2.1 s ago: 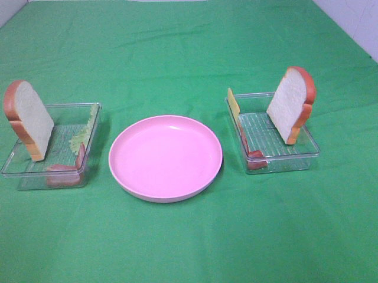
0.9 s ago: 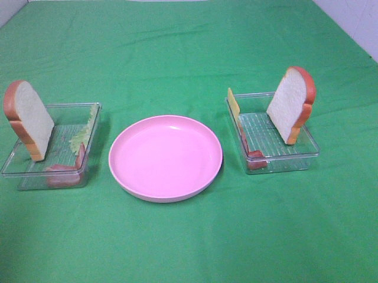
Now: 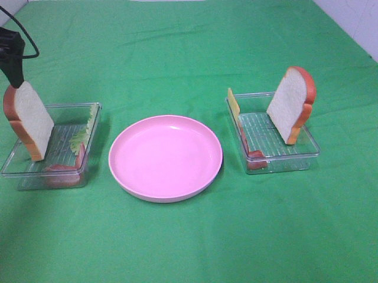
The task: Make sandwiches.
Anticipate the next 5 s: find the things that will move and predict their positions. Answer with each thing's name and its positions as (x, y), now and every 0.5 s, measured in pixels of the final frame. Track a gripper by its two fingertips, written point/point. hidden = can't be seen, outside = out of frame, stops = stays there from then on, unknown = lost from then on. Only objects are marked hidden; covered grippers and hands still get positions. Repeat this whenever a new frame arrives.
white bread slice: (29, 120) (29, 120) (29, 120) (30, 121) (31, 121) (21, 96) (40, 34) (93, 70) (151, 120) (180, 150) (176, 154)
left gripper: (0, 83)/(17, 88) (0, 110)/(43, 115) (0, 117)/(46, 123) (7, 119)/(38, 123) (16, 119)/(28, 123) (6, 94)/(15, 98) (16, 30)/(26, 29) (72, 67)/(83, 66) (136, 120)/(146, 120) (161, 144)/(177, 144) (142, 134)/(170, 135)

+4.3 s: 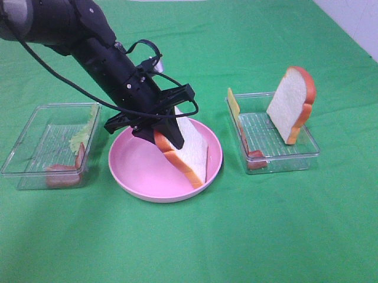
white bread slice: (182, 147) (178, 152) (173, 157) (169, 162) stops
green lettuce leaf: (84, 131) (85, 131) (85, 131) (86, 131) (86, 131) (86, 131) (86, 131) (86, 131) (86, 131) (86, 124) (97, 91)
left gripper: (169, 149)/(180, 149) (151, 139)/(173, 139) (132, 129)/(166, 130) (114, 117)/(159, 119) (71, 71)/(119, 78) (59, 102)/(105, 107) (66, 114)/(102, 118) (75, 124)/(100, 127) (83, 125)/(94, 127) (86, 118)/(90, 120) (90, 86)/(94, 87)

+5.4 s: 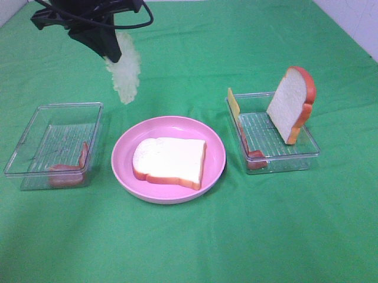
green lettuce leaf: (123, 67) (149, 93) (175, 118) (199, 143) (189, 149) (180, 155) (177, 160) stops
left gripper: (113, 61)/(116, 62) (139, 87)/(143, 88) (166, 114)/(169, 113) (189, 138)/(193, 138) (175, 143)/(179, 143) (162, 148)/(165, 148) (130, 108)/(174, 112) (73, 100)/(130, 112) (57, 130)/(118, 142) (54, 152)/(114, 163) (53, 158)/(109, 167)

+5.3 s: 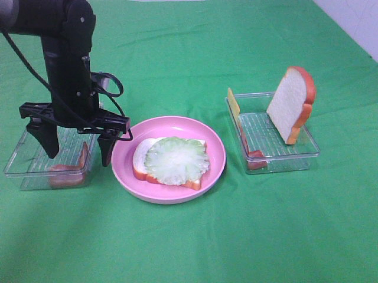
bacon strip: (71, 170) (71, 168) (70, 166) (73, 155) (98, 112) (142, 95) (176, 110) (193, 136) (188, 147) (178, 151) (172, 154)
left gripper: (53, 158)/(105, 166) (61, 156)/(97, 162) (70, 154)/(88, 157) (77, 144)/(81, 144) (92, 104)/(96, 104) (135, 84)/(140, 83) (171, 98)/(175, 96) (186, 128)/(190, 126) (171, 140)/(175, 139) (153, 142)/(157, 142) (133, 138)/(158, 142)

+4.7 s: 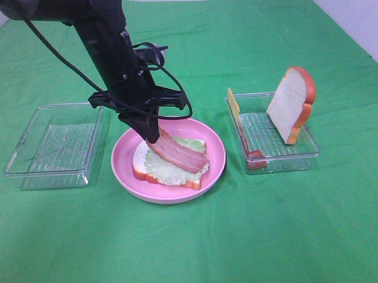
bacon strip: (177, 151) (169, 157) (166, 159) stops
left gripper: (151, 142)/(155, 142) (118, 135)/(160, 142) (48, 100)/(101, 107) (0, 74)/(45, 79) (0, 65)/(16, 70) outside outside outside outside outside outside

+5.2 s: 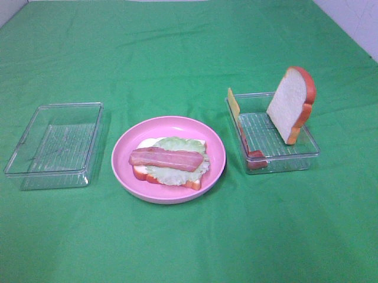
bacon strip: (250, 151) (250, 151) (250, 151) (250, 151) (250, 151) (250, 151) (251, 151) (252, 151) (234, 128) (192, 113) (138, 123)
right gripper: outside (344, 112)/(377, 116) (277, 111)/(340, 114) (224, 122)/(279, 122) (225, 139)/(272, 135) (229, 144)/(264, 141) (235, 145)/(257, 143) (242, 144)/(250, 143) (232, 119)/(236, 119) (194, 102)/(198, 103) (136, 114)/(140, 116)

